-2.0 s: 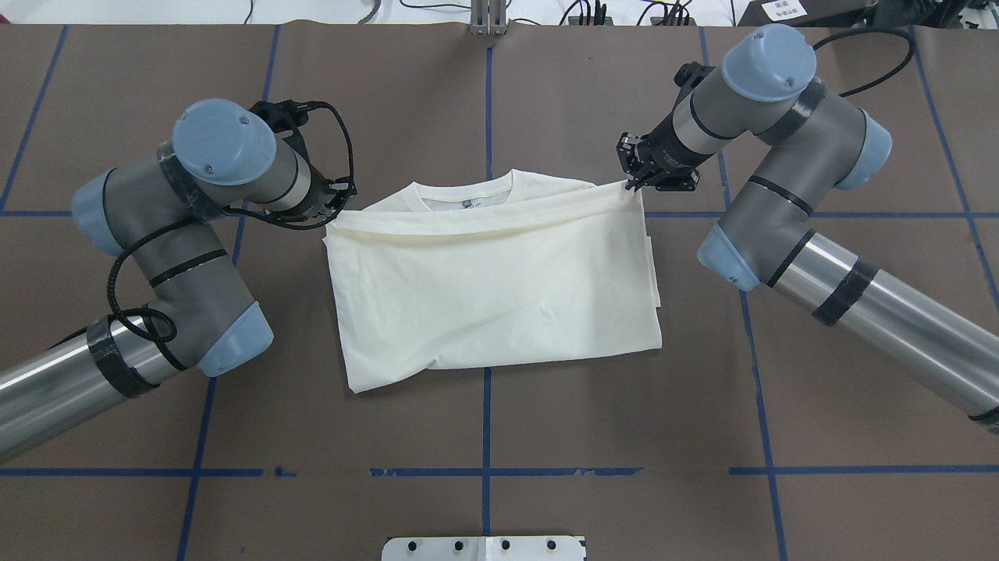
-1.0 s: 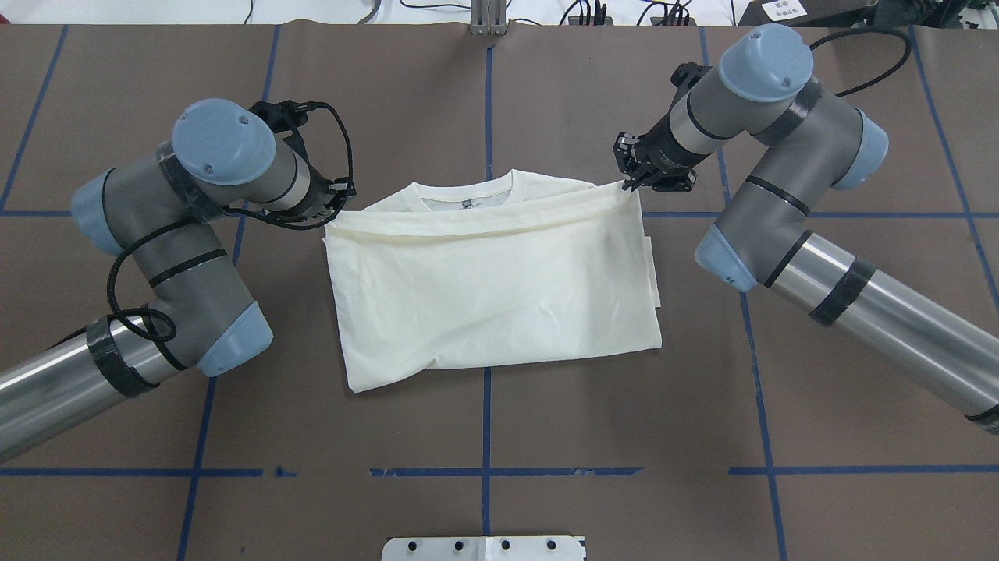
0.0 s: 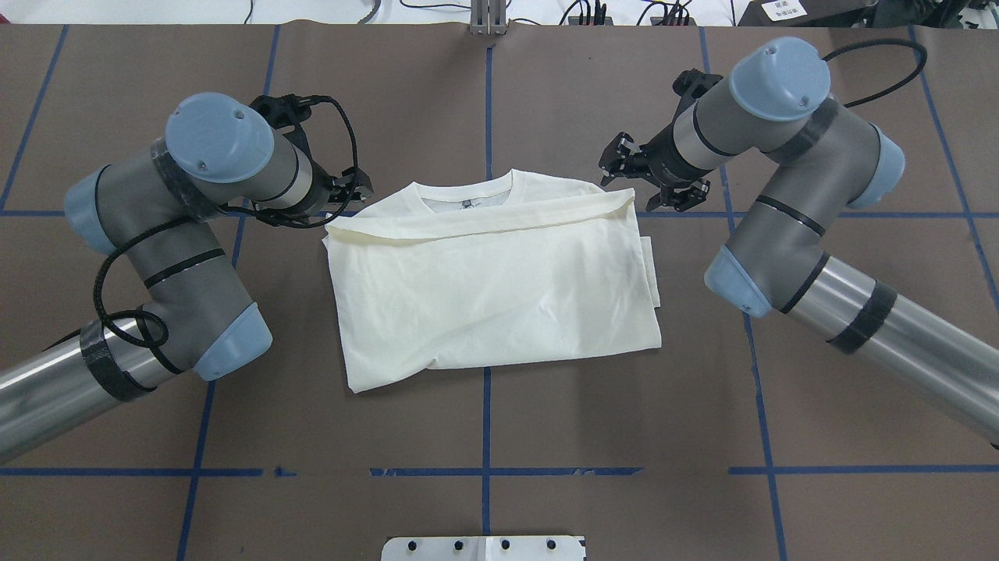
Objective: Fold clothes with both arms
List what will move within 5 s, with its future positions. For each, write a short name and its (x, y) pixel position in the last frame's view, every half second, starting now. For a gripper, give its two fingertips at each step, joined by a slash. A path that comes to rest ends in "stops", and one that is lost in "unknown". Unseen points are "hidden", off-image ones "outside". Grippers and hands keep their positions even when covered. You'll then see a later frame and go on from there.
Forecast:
cream T-shirt: (492, 279) (492, 279) (492, 279) (492, 279) (492, 279) (492, 280) (558, 335) (606, 397) stops
robot's left gripper: (311, 217)/(359, 203) (309, 215)/(366, 197) (311, 214)/(367, 196) (311, 214)/(368, 196) (311, 215)/(367, 197) (311, 216)/(367, 198) (312, 215)/(368, 197) (314, 217)/(370, 198) (341, 255)/(398, 233) (382, 362)/(432, 332) (415, 421)/(439, 403)
robot's right gripper: (606, 185)/(646, 207) (632, 258)/(682, 285) (629, 305)/(676, 325) (630, 324)/(659, 335) (637, 331)/(644, 334) (649, 346)/(650, 347) (718, 447)/(719, 448) (751, 540)/(753, 540) (717, 483)/(755, 494) (693, 381)/(753, 406) (688, 363)/(747, 390)

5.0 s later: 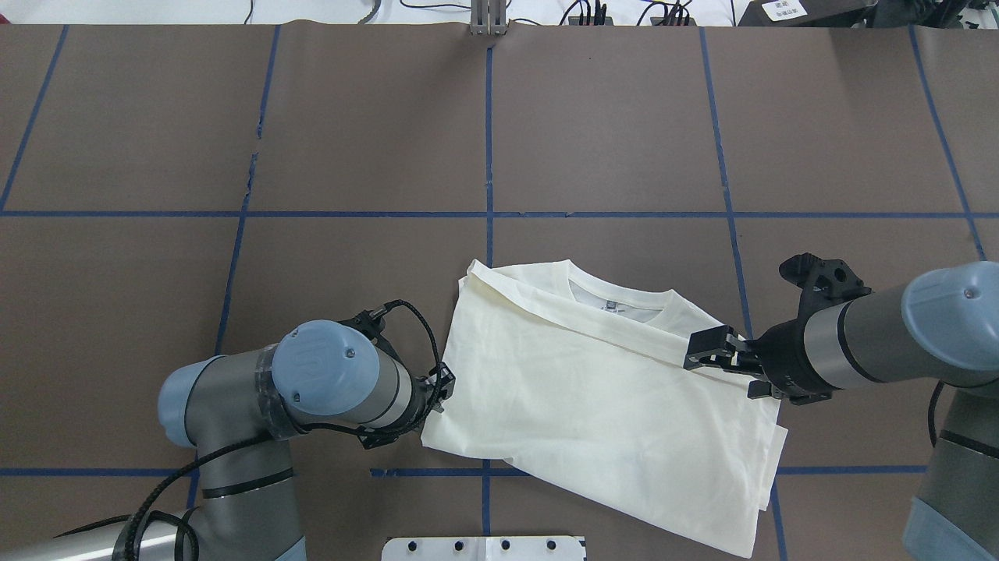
cream T-shirt: (606, 397) (606, 397) (606, 397) (606, 397) (606, 397) (603, 397) (594, 394) (573, 384) (540, 350) (515, 313) (496, 286)
robot's left gripper: (416, 424)/(439, 406) (418, 441)/(439, 424) (417, 446)/(440, 429) (420, 449)/(443, 432) (422, 448)/(441, 434) (431, 440)/(432, 440) (414, 419)/(415, 419) (388, 354)/(388, 354) (385, 250)/(385, 250) (405, 178)/(405, 178) (424, 139)/(425, 138)
robot's right gripper: (687, 363)/(746, 389) (682, 359)/(740, 385) (683, 358)/(741, 384) (683, 357)/(741, 383) (684, 355)/(742, 382) (687, 351)/(744, 378) (688, 349)/(746, 376) (691, 344)/(749, 371) (697, 332)/(754, 360) (703, 323)/(759, 352) (701, 321)/(757, 351)

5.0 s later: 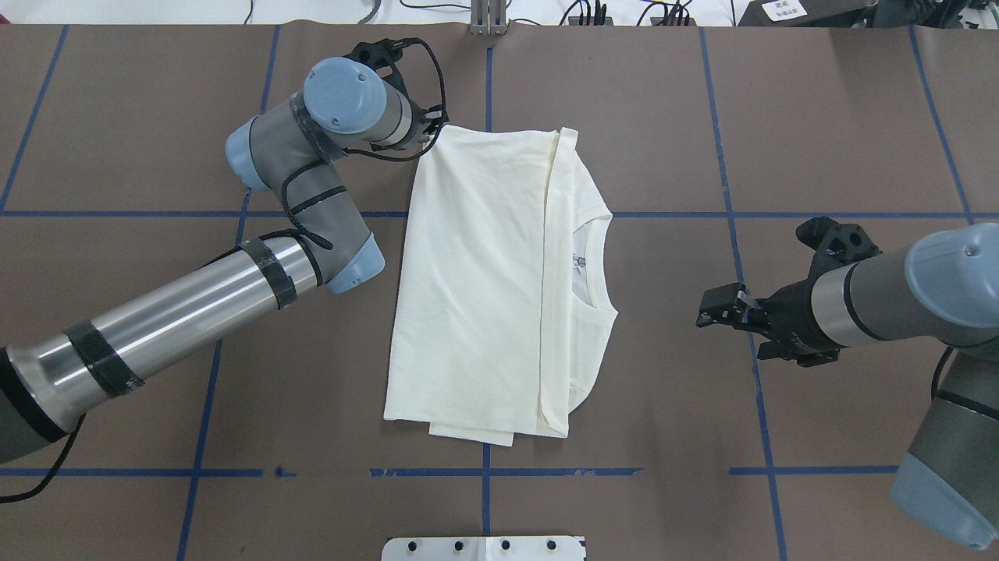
robot's left gripper: (424, 138)/(425, 138) (417, 129)/(417, 129) (401, 126)/(407, 124) (370, 148)/(408, 135) (335, 170)/(388, 155) (337, 187)/(392, 173) (338, 189)/(393, 175) (338, 191)/(393, 177) (340, 195)/(395, 181) (341, 195)/(396, 181) (345, 202)/(399, 188)
robot's right gripper: (700, 321)/(756, 350) (690, 315)/(746, 344) (677, 310)/(732, 338) (639, 306)/(697, 331) (551, 332)/(613, 344) (519, 375)/(581, 375) (508, 383)/(568, 381) (521, 387)/(581, 384) (527, 393)/(586, 390) (534, 394)/(592, 390) (545, 385)/(603, 381)

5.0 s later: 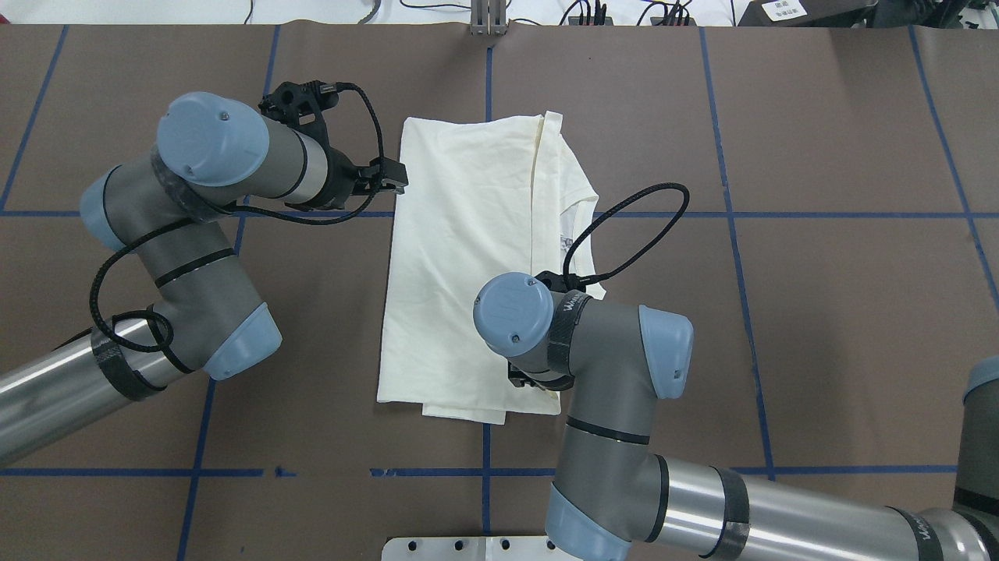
robot's left gripper: (345, 202)/(400, 188) (351, 210)/(406, 197) (353, 212)/(407, 199) (361, 234)/(415, 217) (366, 325)/(416, 295) (365, 408)/(416, 373) (363, 410)/(411, 378) (365, 407)/(409, 378) (374, 403)/(404, 383) stops
robot's right gripper: (547, 384)/(605, 380) (571, 375)/(630, 370) (606, 368)/(667, 364) (581, 335)/(645, 330) (547, 327)/(617, 326) (529, 337)/(598, 341) (529, 336)/(598, 340) (531, 335)/(600, 339) (533, 333)/(602, 337) stops

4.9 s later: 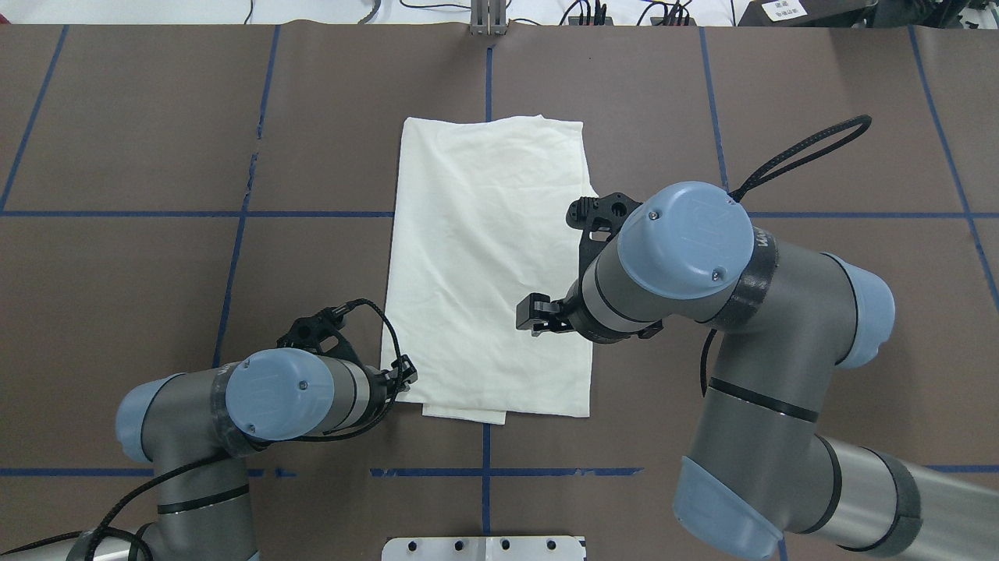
robot's left gripper: (375, 404)/(405, 384) (377, 405)/(406, 386) (394, 396)/(398, 393) (399, 394)/(401, 393) (407, 395)/(408, 394) stops
robot's right gripper: (537, 329)/(605, 334) (539, 329)/(607, 333) (540, 327)/(608, 332) (541, 330)/(610, 338) (525, 369)/(588, 395) (533, 380)/(592, 405) (546, 377)/(605, 394) (541, 371)/(599, 386) (545, 371)/(603, 386) (548, 372)/(603, 387) (557, 376)/(588, 384)

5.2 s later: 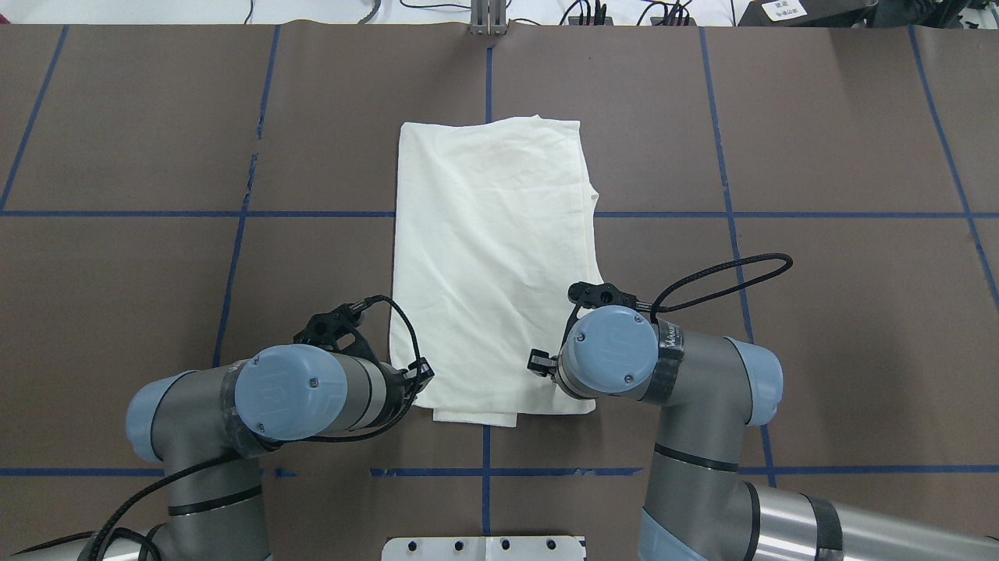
cream T-shirt: (495, 270) (496, 271) (494, 293) (491, 328) (486, 352) (486, 331) (488, 294) (487, 266) (481, 254) (475, 249) (473, 247)
robot's left gripper: (410, 395)/(411, 394) (411, 395)/(413, 394) (416, 399)/(417, 398) (429, 466)/(431, 465) (432, 508)/(434, 507) (420, 439)/(422, 438) (401, 342)/(403, 341) (390, 281)/(392, 280) (391, 241)/(393, 240) (382, 219)/(383, 218) (385, 215)/(386, 214)
robot's right gripper: (559, 376)/(585, 383) (563, 374)/(564, 375) (558, 372)/(560, 373) (575, 404)/(577, 404) (569, 437)/(571, 438) (568, 385)/(570, 386) (546, 305)/(548, 306) (531, 239)/(532, 240) (520, 212)/(521, 213) (517, 203)/(518, 204) (511, 197)/(512, 198)

